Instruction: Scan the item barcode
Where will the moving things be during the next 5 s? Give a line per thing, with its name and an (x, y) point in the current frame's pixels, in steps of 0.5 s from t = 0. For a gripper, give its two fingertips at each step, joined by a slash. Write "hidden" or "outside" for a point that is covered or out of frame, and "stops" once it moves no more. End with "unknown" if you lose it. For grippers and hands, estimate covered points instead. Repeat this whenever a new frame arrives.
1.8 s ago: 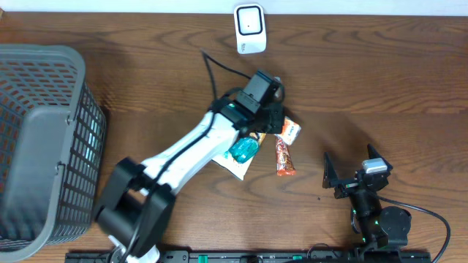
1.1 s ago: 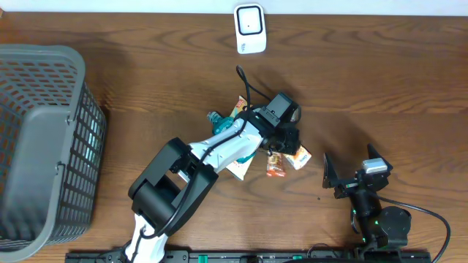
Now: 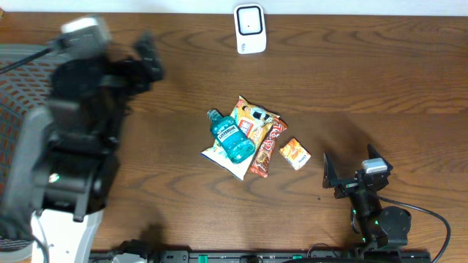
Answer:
grey plastic basket: (40, 148) (40, 148) (40, 148) (40, 148) (41, 147) (44, 146) (45, 146) (45, 146) (45, 146) (49, 146) (53, 146)
robot's left gripper: (96, 47)/(143, 32) (11, 129)/(23, 85) (62, 137)/(72, 102) (82, 157)/(91, 122) (89, 169)/(96, 134) (102, 168)/(103, 163) (81, 153)/(82, 152) (57, 164)/(74, 131) (55, 160)/(75, 129) (76, 141)/(107, 121) (89, 149)/(119, 132)

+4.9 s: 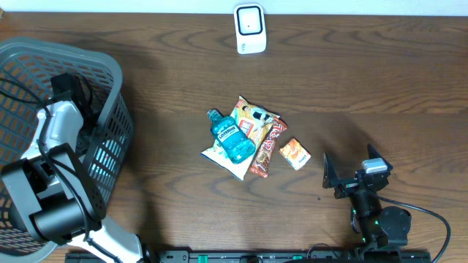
light blue wipes packet: hidden hidden hidden (64, 151) (64, 153) (59, 138) (100, 128) (188, 109) (253, 105) (290, 118) (310, 126)
robot's left gripper: (89, 149)/(119, 132) (91, 144)/(107, 134) (73, 150)/(74, 149) (48, 135)/(50, 134) (46, 136)/(47, 135) (36, 119)/(37, 117) (83, 109)/(84, 109) (176, 90)/(177, 89) (285, 78)/(286, 79) (301, 106)/(313, 108) (289, 78)/(319, 89)

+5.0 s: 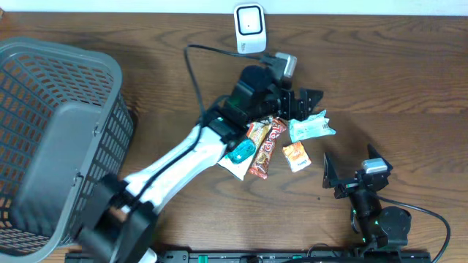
robot's left gripper: (291, 81)/(321, 91) (239, 37)/(281, 52) (139, 11)/(194, 21) (94, 29)/(150, 33) (69, 30)/(128, 32) (31, 48)/(104, 49) outside/(68, 115) outside/(20, 166) outside/(21, 249) outside outside
robot's right gripper: (326, 153)/(366, 145) (326, 153)/(366, 145) (326, 153)/(366, 145) (326, 153)/(366, 145) (326, 153)/(366, 145) (326, 153)/(366, 145) (327, 153)/(366, 145) (328, 150)/(360, 148) (315, 158)/(337, 152) (292, 191)/(302, 175) (290, 201)/(295, 184)

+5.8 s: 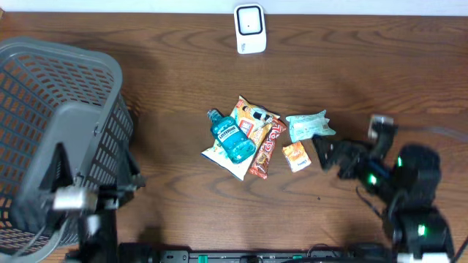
small orange tissue pack: (297, 156) (297, 156) (297, 156) (295, 155) (292, 158) (286, 170) (282, 177) (282, 162) (286, 109) (279, 51) (257, 19)
robot's left gripper: (67, 140)/(124, 137) (86, 143)/(136, 139) (104, 149)/(149, 147) (107, 150)/(151, 148) (111, 155)/(154, 153) stops
robot's right gripper: (313, 132)/(340, 136) (294, 140)/(322, 149) (299, 153)/(317, 171) (299, 155)/(304, 165) (299, 166)/(299, 166) (288, 172)/(288, 172) (287, 183)/(287, 183) (288, 169)/(288, 169) (295, 112)/(295, 112) (289, 57)/(289, 57) (262, 5)/(262, 5)

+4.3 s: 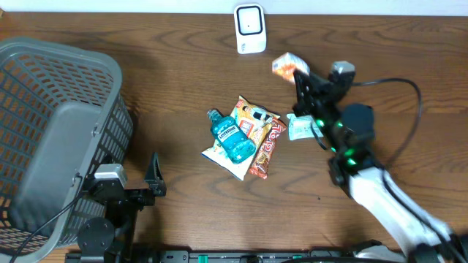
small orange tissue pack: (290, 68) (261, 26) (251, 10) (252, 18) hidden hidden (456, 138) stops
red candy bar: (268, 148) (268, 148) (268, 148) (268, 148) (268, 148) (268, 148) (268, 148) (268, 148) (268, 148) (265, 152) (262, 158)
robot's right gripper: (297, 67)/(297, 67) (269, 27)/(269, 27) (258, 13)/(258, 13) (269, 19)/(269, 19) (432, 53)/(432, 53) outside outside (405, 57)/(430, 87) (276, 101)/(310, 94) (285, 118)/(309, 111) (306, 131)/(309, 130)

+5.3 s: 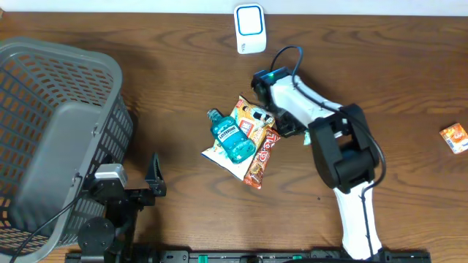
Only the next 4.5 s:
light blue wipes packet: (319, 129) (293, 117) (267, 104) (249, 96) (259, 107) (270, 119) (283, 128) (297, 131) stops
robot's right gripper: (305, 131)/(305, 131) (267, 103)/(267, 103) (254, 91)/(254, 91) (243, 101)/(243, 101) (246, 129)/(246, 129) (288, 135)/(288, 135) (291, 119)/(307, 121) (283, 130)/(311, 131) (285, 104)/(311, 129) (281, 110)/(299, 126)

